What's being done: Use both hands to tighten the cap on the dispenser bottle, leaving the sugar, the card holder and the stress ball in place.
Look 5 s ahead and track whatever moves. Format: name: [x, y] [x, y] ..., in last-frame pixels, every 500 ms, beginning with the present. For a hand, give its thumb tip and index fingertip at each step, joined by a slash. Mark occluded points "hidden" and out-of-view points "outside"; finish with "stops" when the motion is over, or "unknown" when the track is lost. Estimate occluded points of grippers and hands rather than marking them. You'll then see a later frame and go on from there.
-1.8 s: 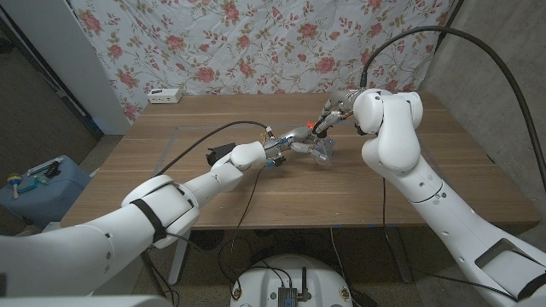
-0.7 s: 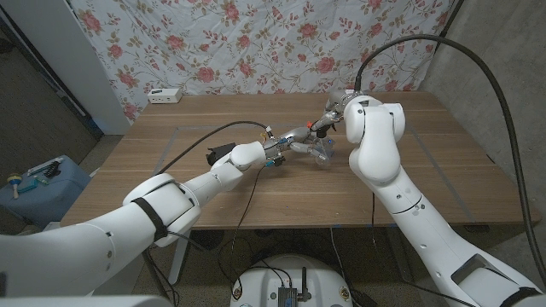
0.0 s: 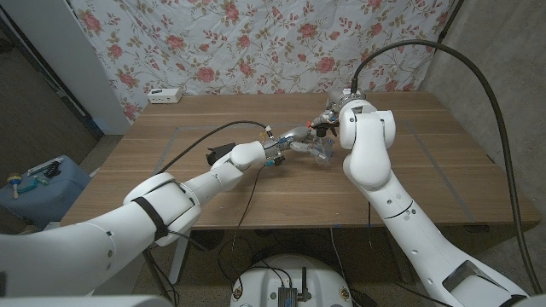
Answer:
clear spray bottle with black trigger cap: [322, 145] [322, 144] [322, 143] [320, 142] [319, 140] [315, 138] [311, 135] [307, 134] [303, 134] [300, 135] [298, 136]
left robot hand: [321, 153]/[328, 142] [321, 153]/[327, 141] [320, 152]/[326, 140] [319, 151]/[325, 139] [317, 150]/[324, 138] [314, 148]/[320, 135] [311, 146]/[316, 134] [308, 146]/[313, 133] [305, 147]/[309, 133] [302, 148]/[305, 135] [300, 150]/[302, 136]
right robot hand: [311, 125]/[321, 119] [310, 118]/[320, 112] [309, 112]/[321, 105] [312, 106]/[325, 98] [316, 99]/[329, 92] [319, 96]/[329, 88] [322, 94]/[330, 87] [325, 94]/[333, 87] [325, 94]/[336, 87] [327, 94]/[338, 89] [330, 95]/[340, 90]

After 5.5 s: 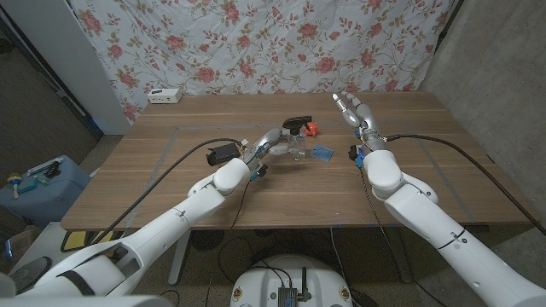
clear spray bottle with black trigger cap: [296, 138] [296, 140] [295, 142] [295, 144] [295, 145] [295, 146] [295, 147] [295, 146] [295, 145] [295, 149] [297, 155]
right robot hand: [334, 96]/[342, 92] [339, 96]/[343, 96] [344, 97]/[344, 101] [349, 97]/[345, 105] [352, 100]/[346, 105] [352, 101]/[346, 106] stops

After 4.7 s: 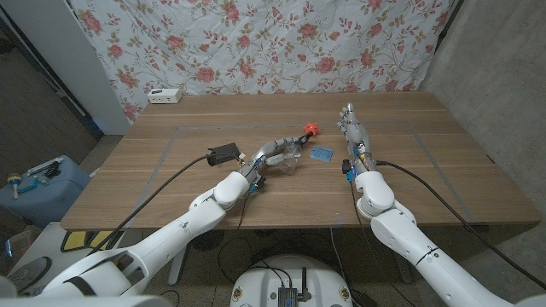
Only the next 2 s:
left robot hand: [293, 154]/[298, 139] [297, 151]/[295, 135] [299, 142]/[292, 128] [295, 135]/[288, 122] [292, 128]/[285, 117]

